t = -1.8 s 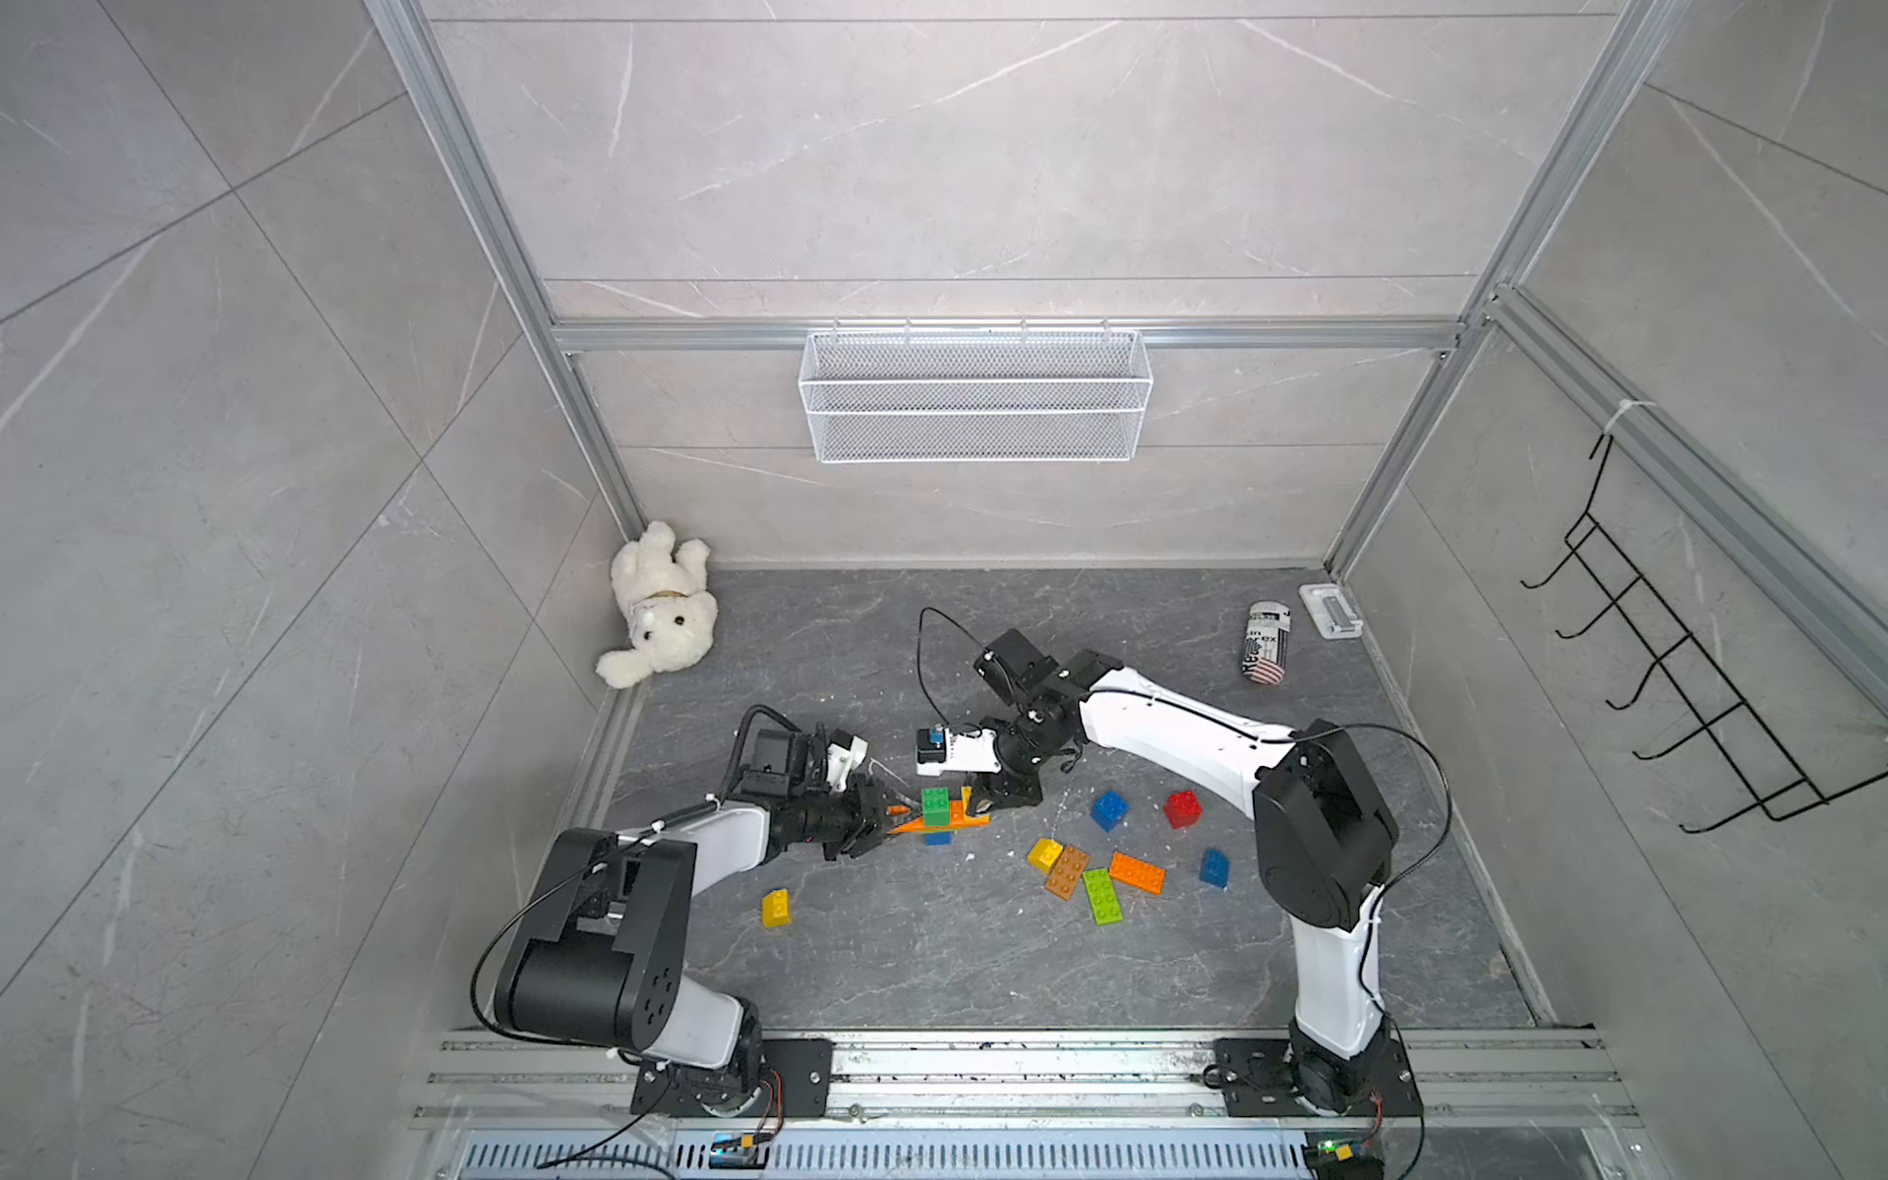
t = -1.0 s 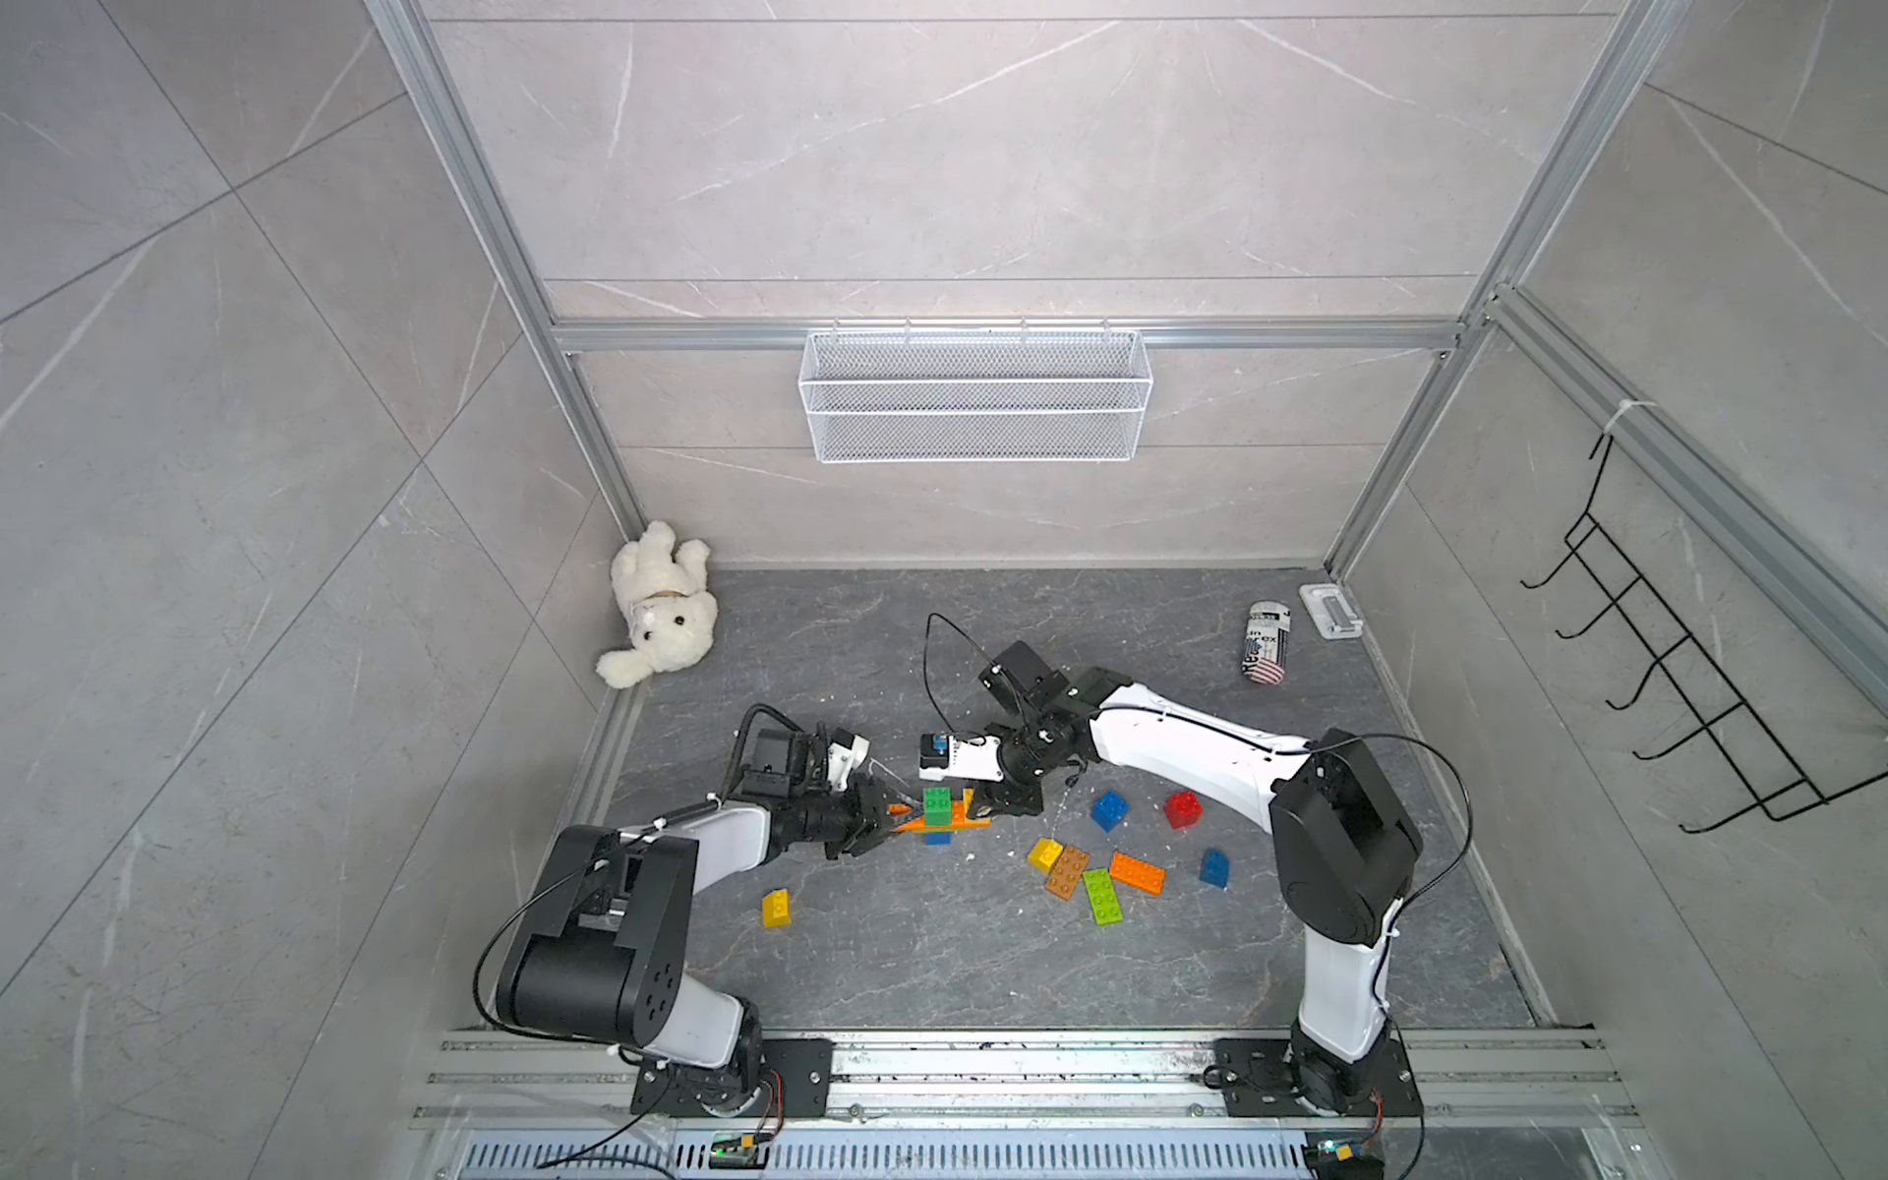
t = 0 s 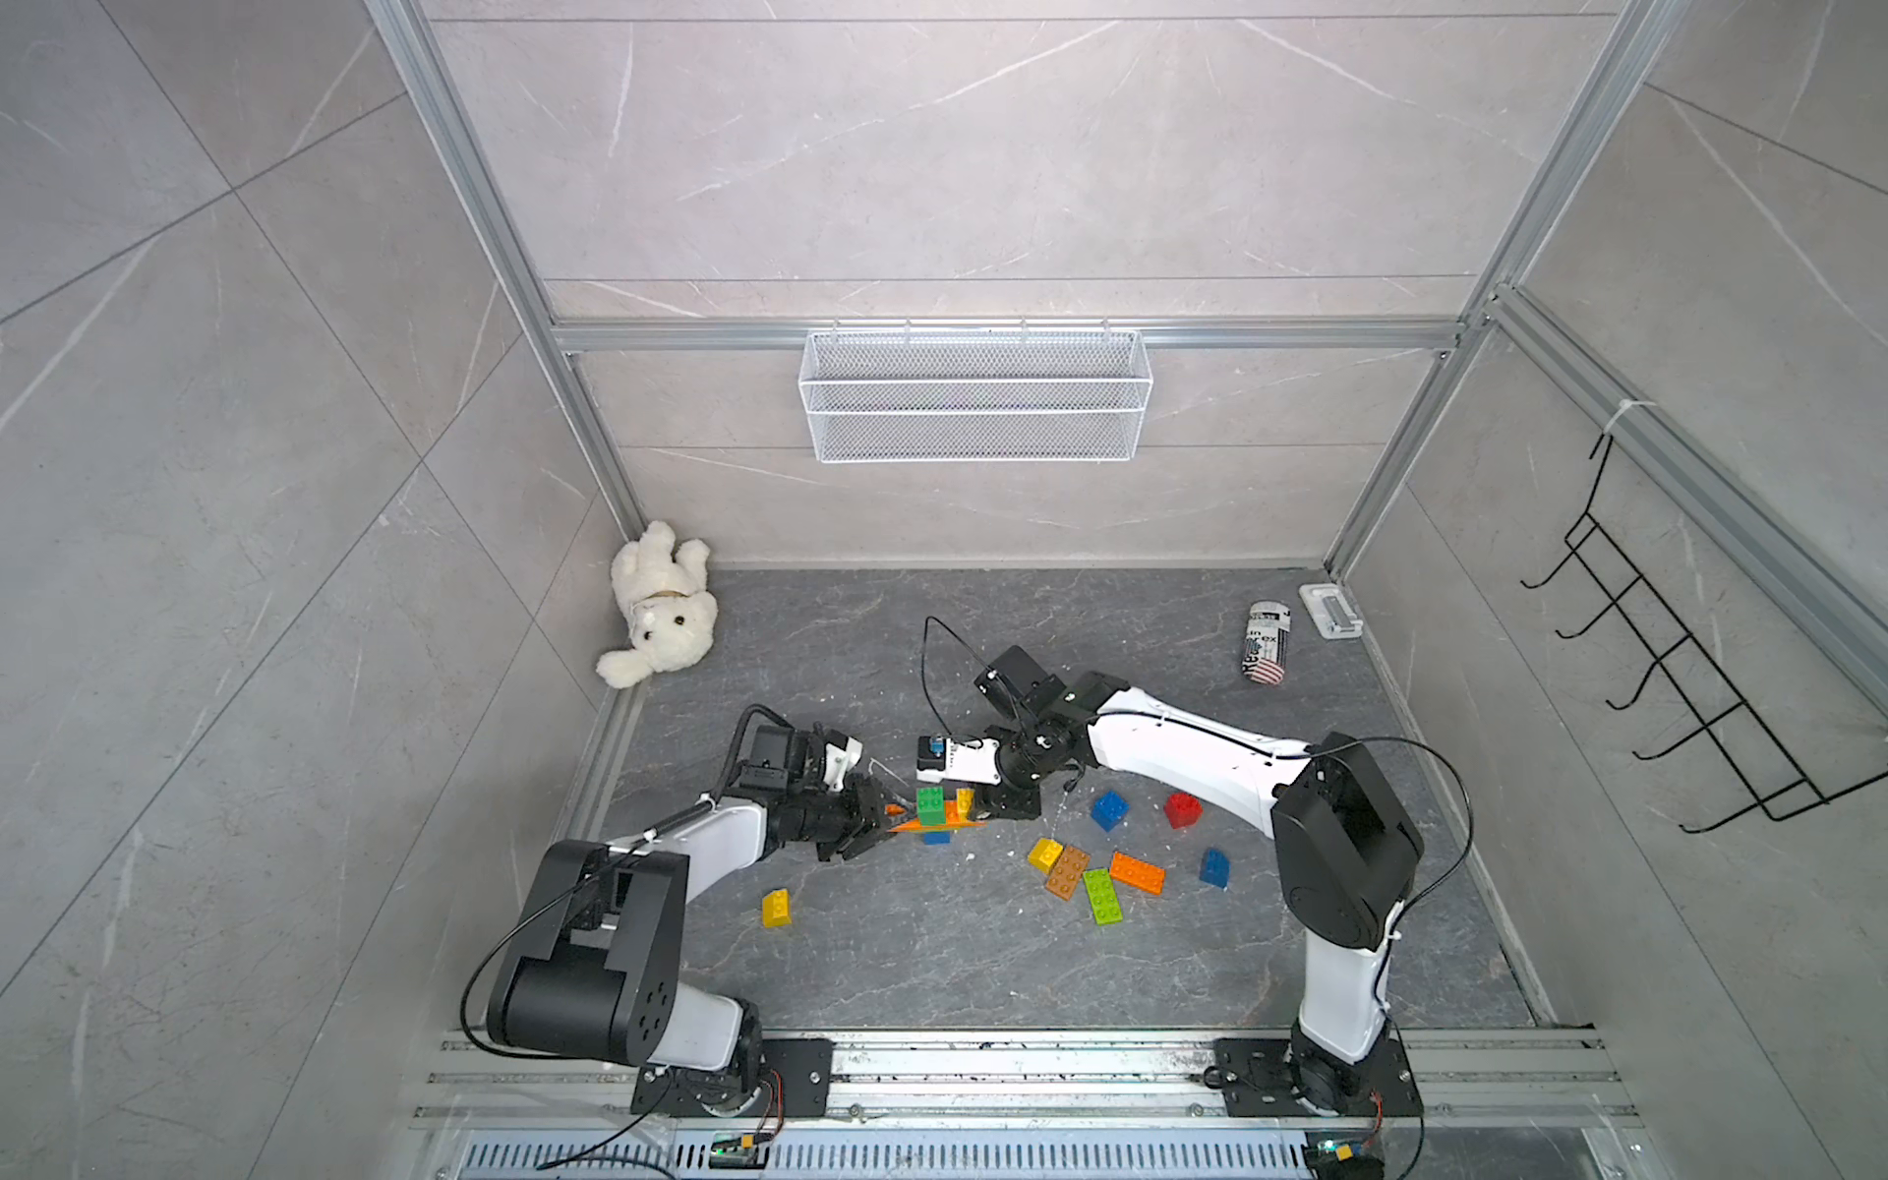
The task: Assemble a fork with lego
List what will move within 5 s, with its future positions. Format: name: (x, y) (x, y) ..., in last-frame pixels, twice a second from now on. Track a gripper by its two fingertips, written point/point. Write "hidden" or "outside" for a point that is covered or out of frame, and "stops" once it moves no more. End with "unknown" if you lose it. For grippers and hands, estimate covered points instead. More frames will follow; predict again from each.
yellow lego brick: (776, 906) (776, 906) (776, 906) (776, 906) (776, 906) (776, 906) (778, 902) (779, 901) (778, 903) (778, 888) (806, 844)
robot's left gripper: (897, 831)/(916, 815) (892, 829)/(913, 811) (883, 828)/(908, 809) (797, 763)/(842, 754) (775, 834)/(806, 873) (775, 904)/(794, 949) (764, 877)/(780, 926) (770, 873)/(784, 914) (773, 880)/(785, 911) (777, 883)/(786, 905) (819, 819)/(825, 842)
robot's right gripper: (972, 819)/(972, 790) (970, 824)/(969, 789) (967, 824)/(967, 787) (963, 826)/(964, 787) (991, 847)/(1001, 812) (992, 850)/(1004, 819) (992, 849)/(1003, 819) (993, 853)/(1003, 825) (996, 848)/(1006, 821) (1001, 839)/(1013, 815) (1002, 807)/(1021, 796)

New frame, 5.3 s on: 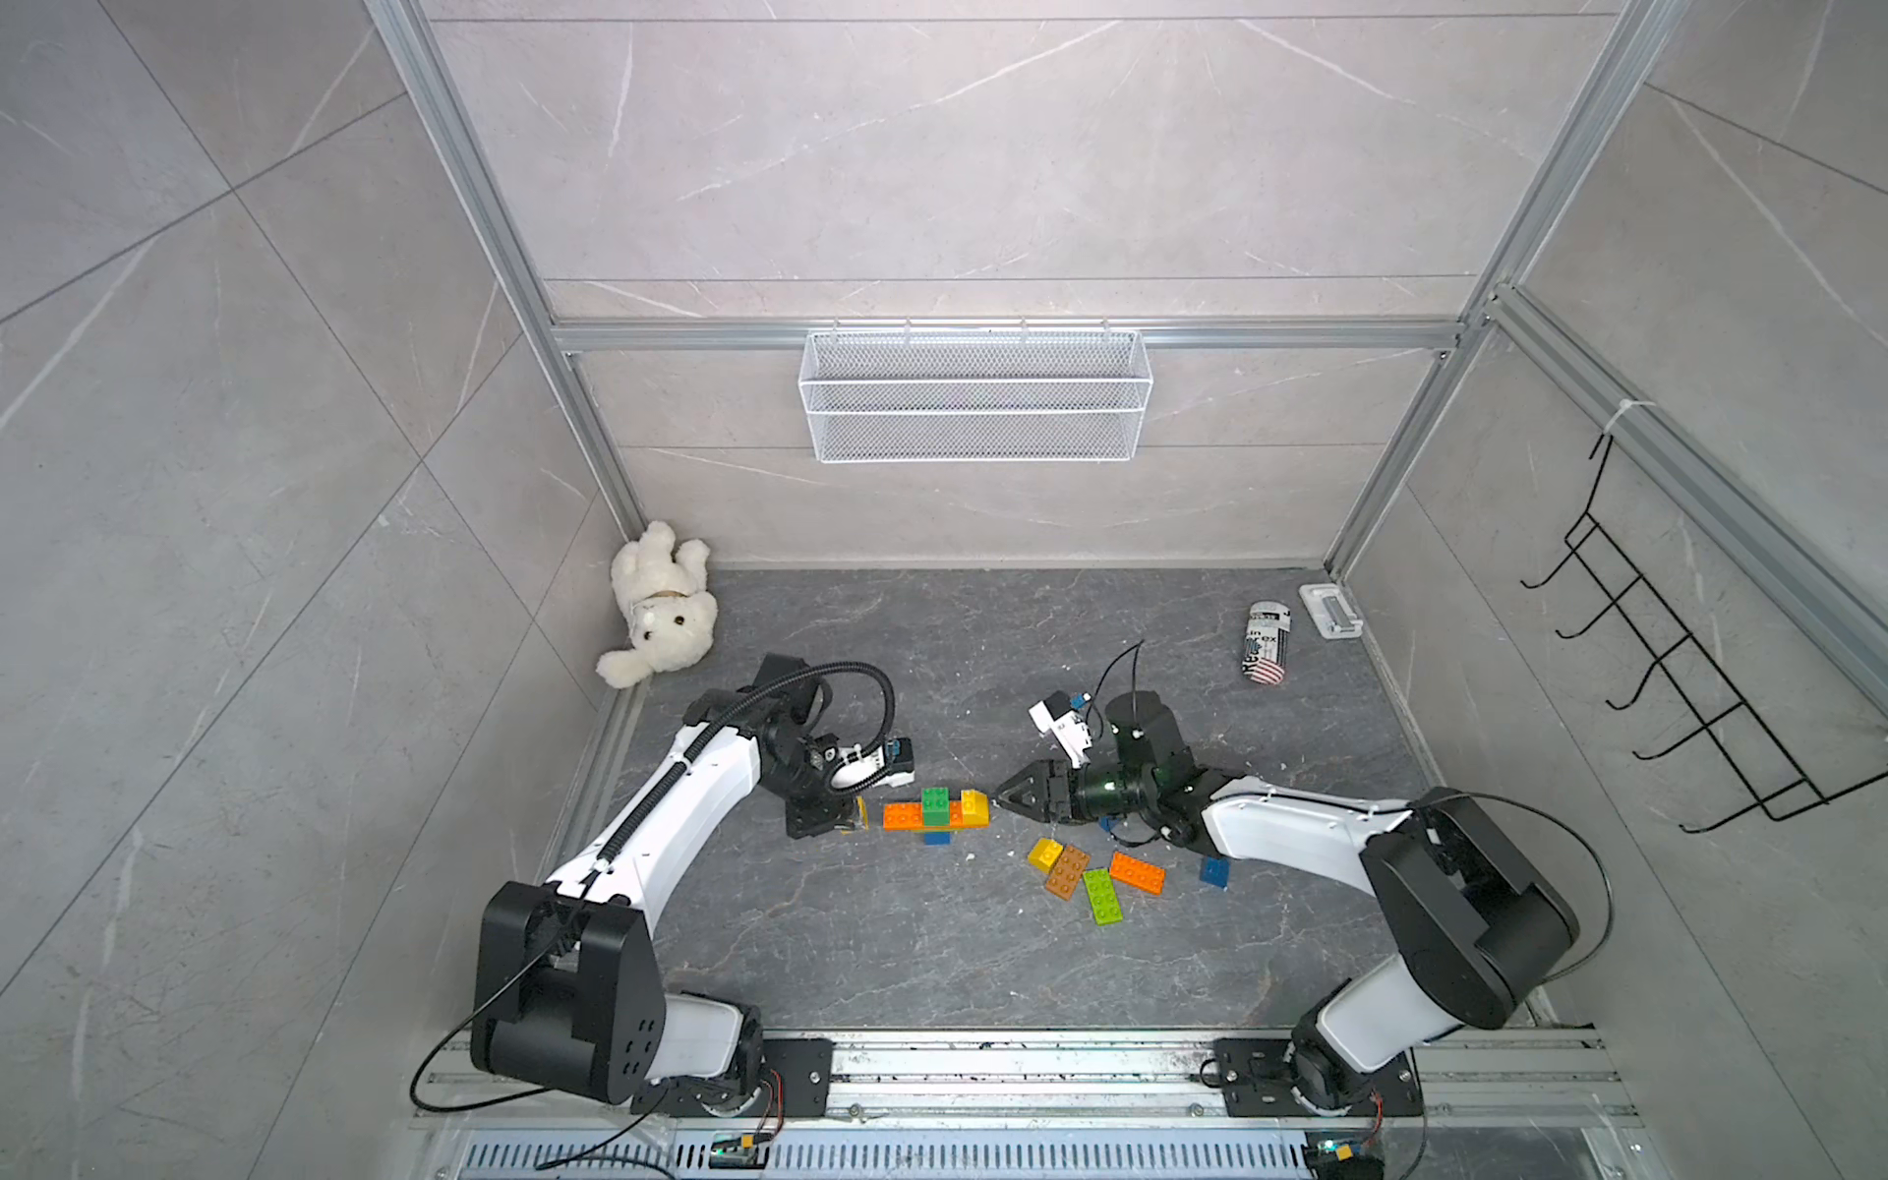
yellow lego brick: (855, 814) (873, 805) (878, 798) (884, 805) stops
robot's left gripper: (856, 801)/(858, 826) (871, 796)/(871, 820) (875, 784)/(875, 809) (885, 785)/(884, 810) (893, 797)/(891, 821) stops
robot's right gripper: (989, 798)/(1009, 801) (969, 783)/(990, 806) (964, 794)/(982, 816) (966, 798)/(977, 814) stops

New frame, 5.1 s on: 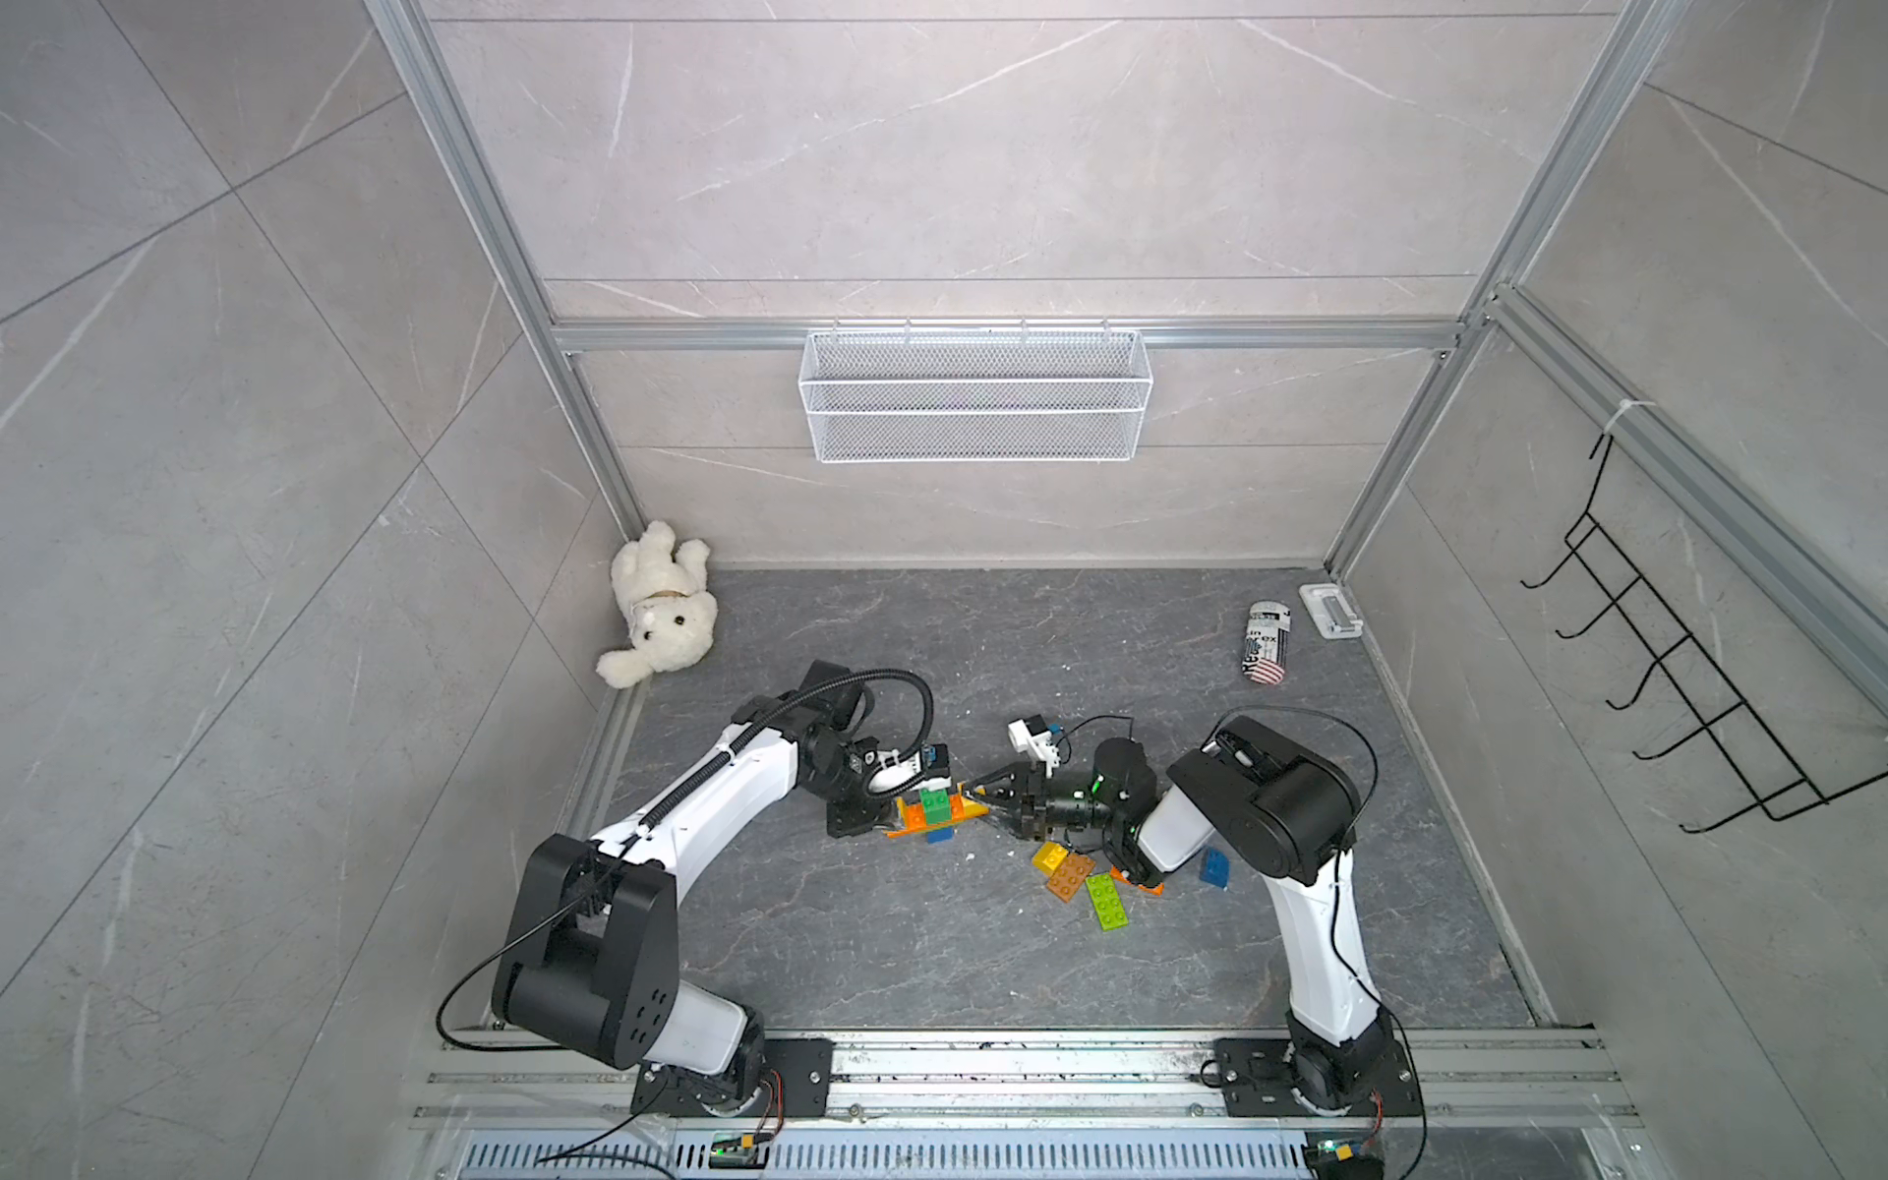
robot's left gripper: (898, 802)/(900, 826) (897, 803)/(899, 827) (900, 802)/(904, 824) (902, 806)/(905, 828) (902, 804)/(906, 826) (905, 806)/(909, 833) (904, 809)/(908, 835) (902, 810)/(907, 849) (899, 801)/(907, 847) (856, 782)/(879, 831) (775, 746)/(825, 766)
robot's right gripper: (963, 791)/(966, 805) (962, 791)/(965, 805) (963, 791)/(965, 805) (965, 791)/(967, 805) (965, 791)/(967, 805) (968, 788)/(971, 805) (971, 785)/(974, 803) (971, 781)/(974, 799) (986, 799)/(991, 818) (1004, 795)/(1020, 800) (963, 834)/(972, 790)

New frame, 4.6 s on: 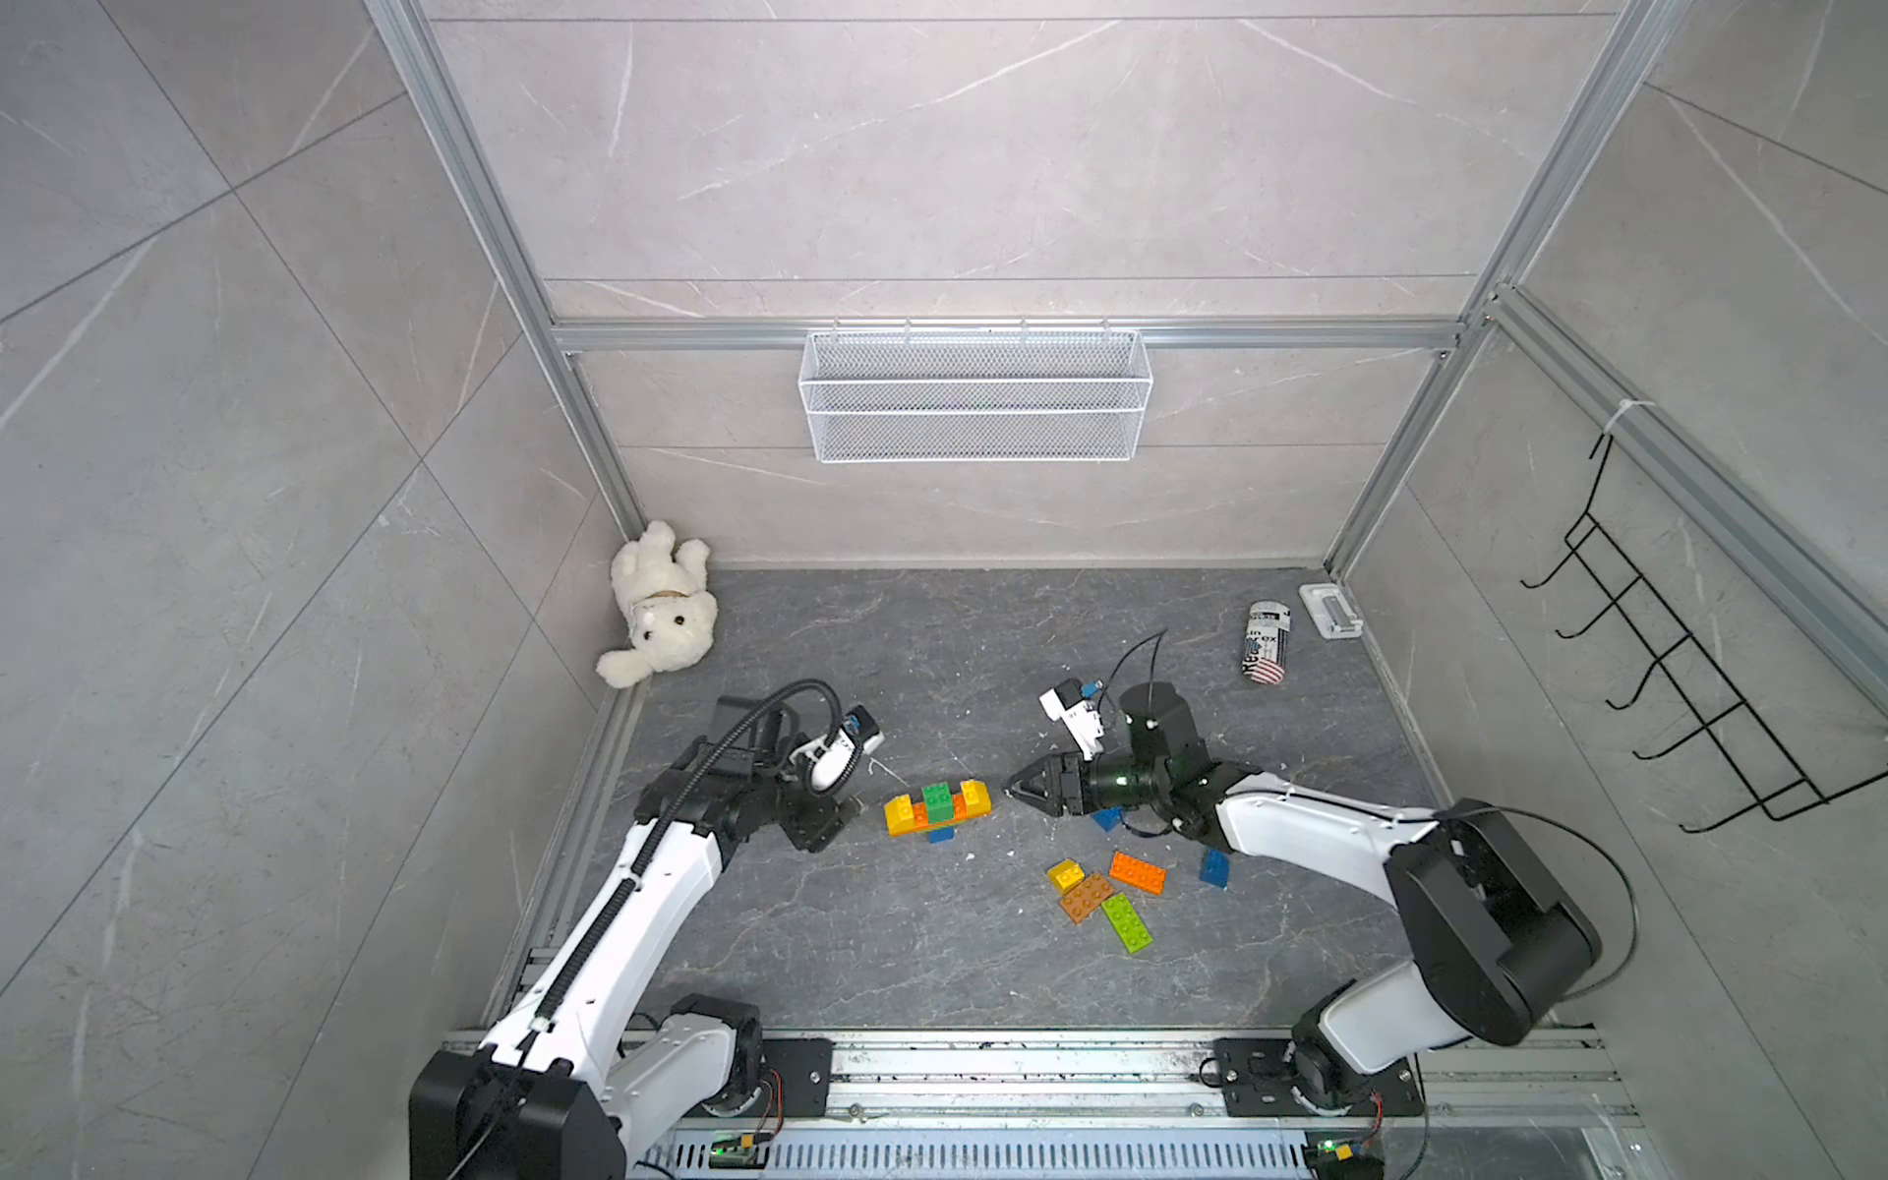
orange, green and blue lego assembly: (938, 811) (938, 811) (937, 812) (930, 817) (895, 815) (864, 827) stops
yellow lego brick: (976, 796) hidden hidden hidden (936, 807) (903, 818) stops
yellow lego brick: (900, 814) (900, 814) (898, 814) (892, 814) (855, 803) (828, 809) (830, 811) (835, 811) (835, 811) (835, 811) hidden
robot's left gripper: (831, 766)/(863, 810) (773, 742)/(824, 761) (777, 742)/(826, 760) (777, 750)/(825, 766) (754, 741)/(806, 756) (745, 746)/(798, 758) (753, 743)/(809, 757) (789, 708)/(849, 724) (882, 737)/(944, 757) (904, 739)/(965, 749) (908, 748)/(967, 756)
robot's right gripper: (1002, 788)/(1021, 784) (959, 829)/(964, 782) (942, 834)/(935, 789) (935, 821)/(931, 798) (890, 810)/(887, 792) (857, 828)/(860, 816) (866, 782)/(882, 767) (946, 726)/(990, 679) (1060, 752)/(1109, 731) (1092, 800)/(1142, 781) (1090, 817)/(1124, 801)

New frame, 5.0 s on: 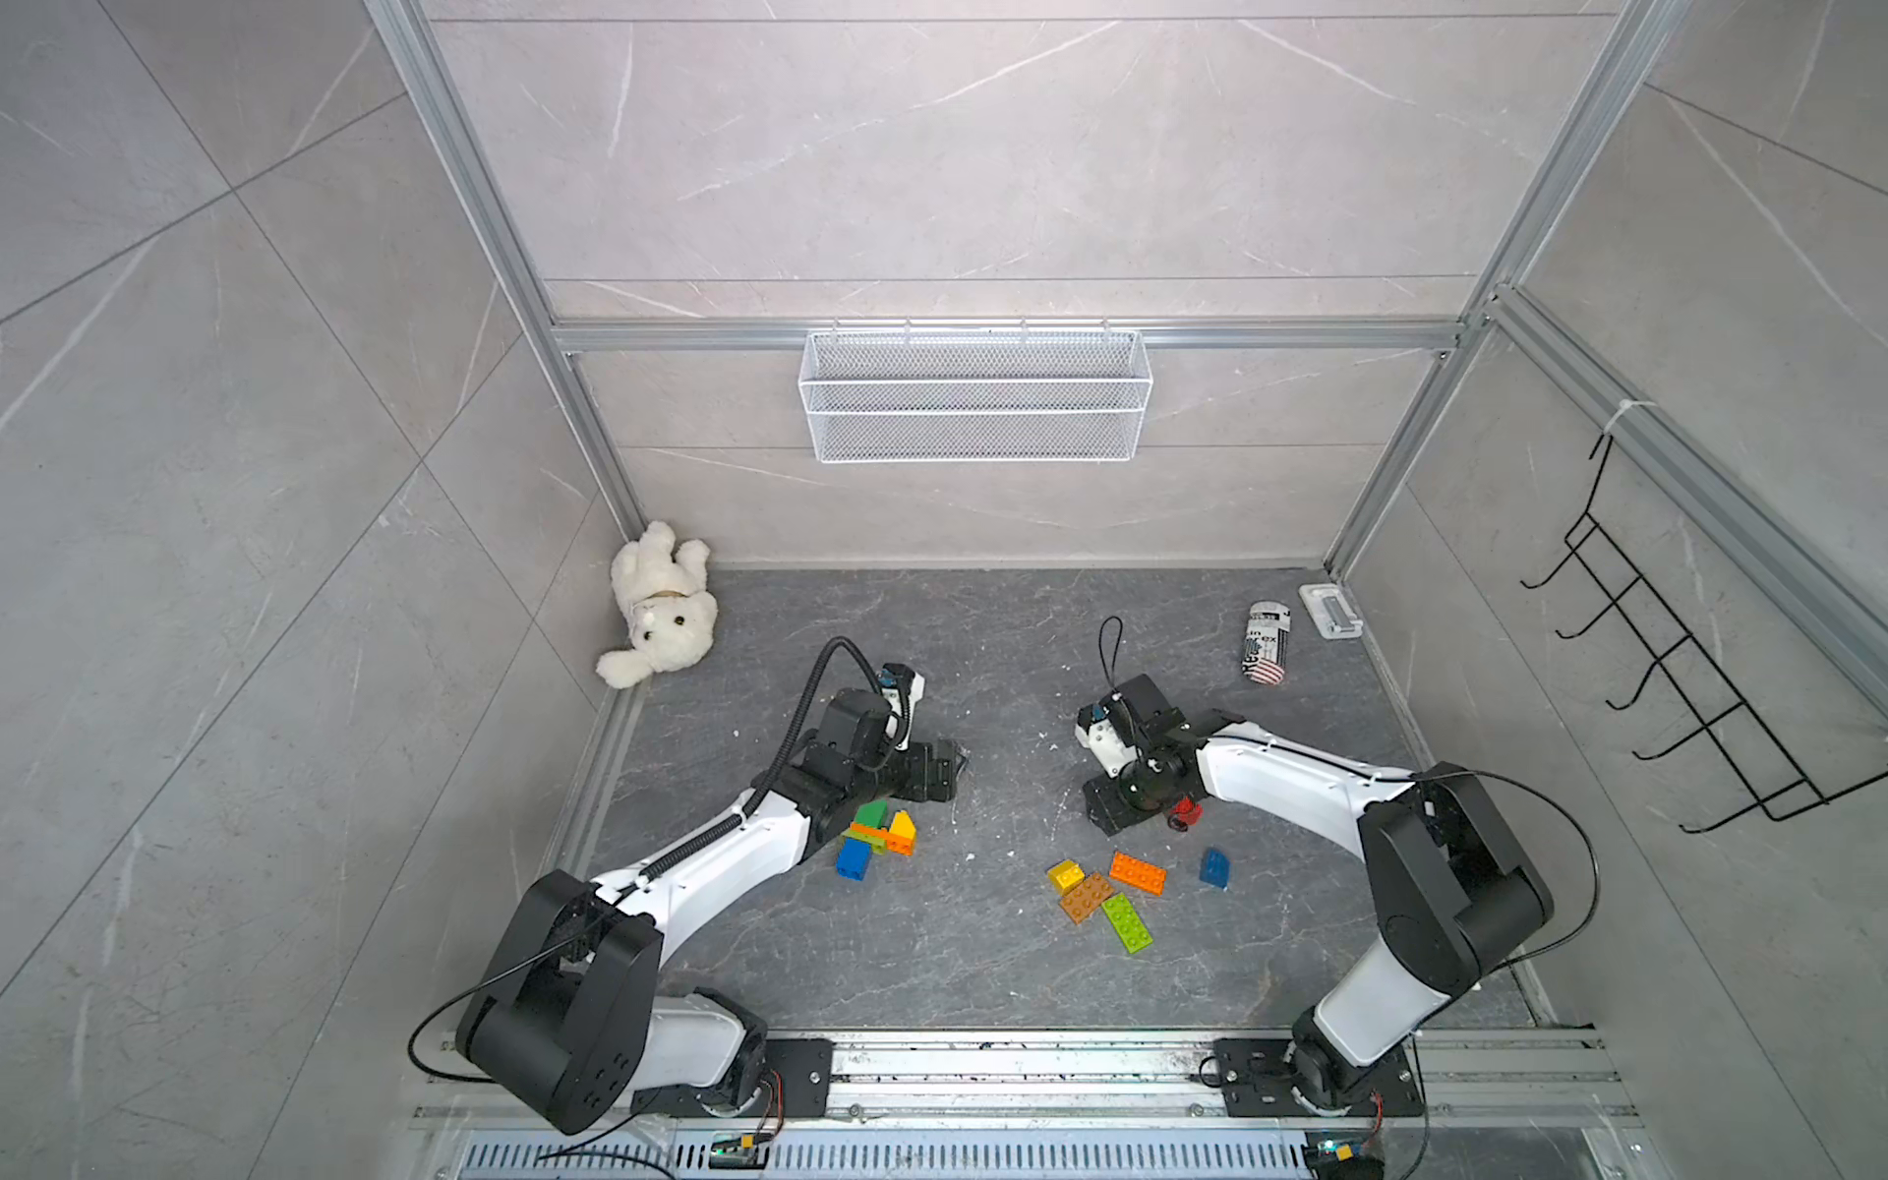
robot's right gripper: (1090, 817)/(1124, 801) (1094, 814)/(1109, 799) (1088, 838)/(1094, 816) (1092, 843)/(1094, 820) (1081, 830)/(1102, 760) (1107, 827)/(1133, 781) (1151, 865)/(1175, 824) (1136, 880)/(1154, 846) (1135, 890)/(1147, 862) (1137, 888)/(1145, 868) (1138, 855)/(1142, 831)

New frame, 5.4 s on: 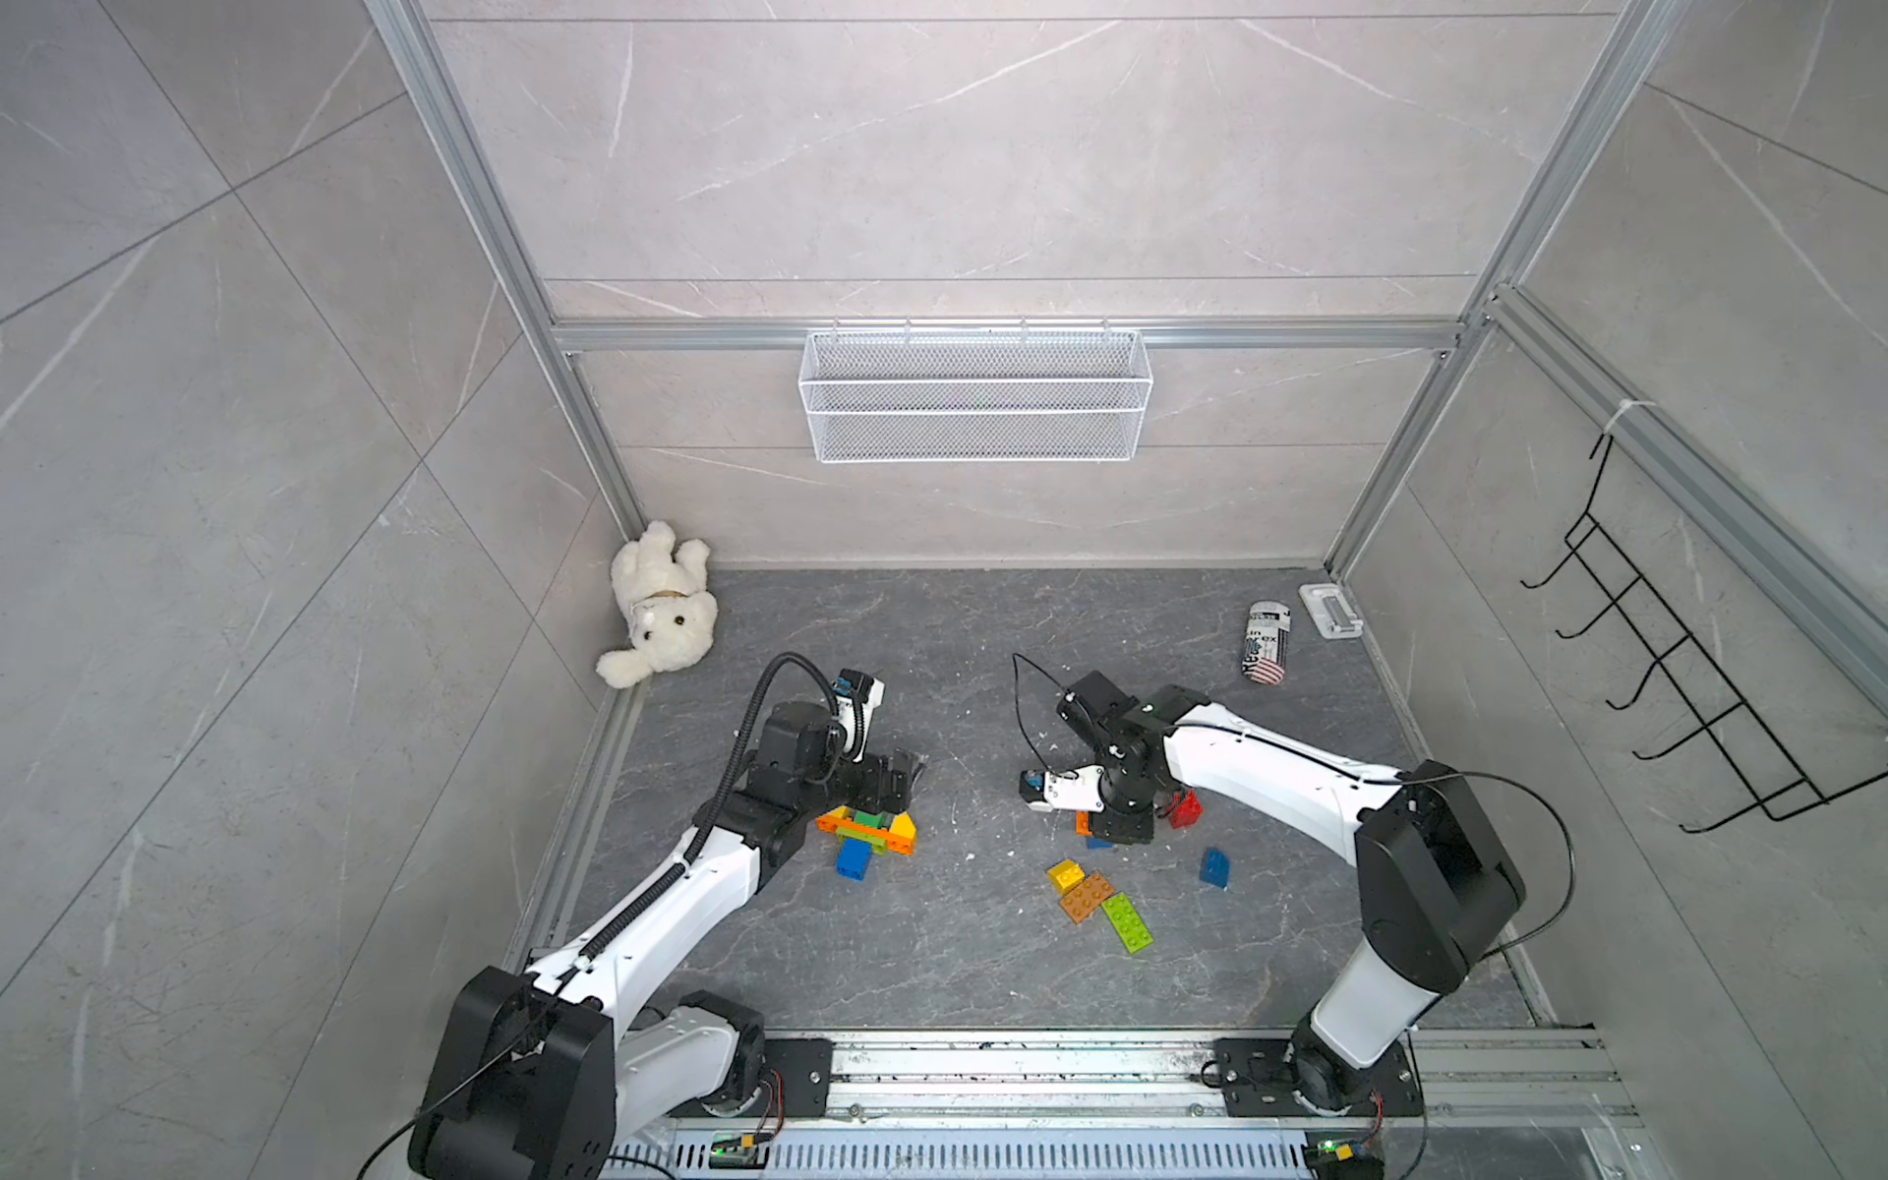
robot's left gripper: (866, 744)/(925, 761) (861, 747)/(920, 763) (857, 746)/(916, 761) (859, 748)/(917, 763) (859, 750)/(917, 766) (859, 750)/(916, 765) (858, 750)/(915, 764) (855, 755)/(917, 769) (861, 739)/(922, 755) (907, 777)/(965, 794) (904, 799)/(965, 812)
robot's right gripper: (1107, 836)/(1108, 813) (1105, 829)/(1104, 806) (1109, 826)/(1108, 804) (1108, 835)/(1106, 814) (1104, 839)/(1101, 817) (1098, 835)/(1096, 813) (1079, 832)/(1076, 811) (1069, 849)/(1066, 782) (1066, 814)/(1089, 737) (1086, 876)/(1135, 827) (1110, 872)/(1159, 847)

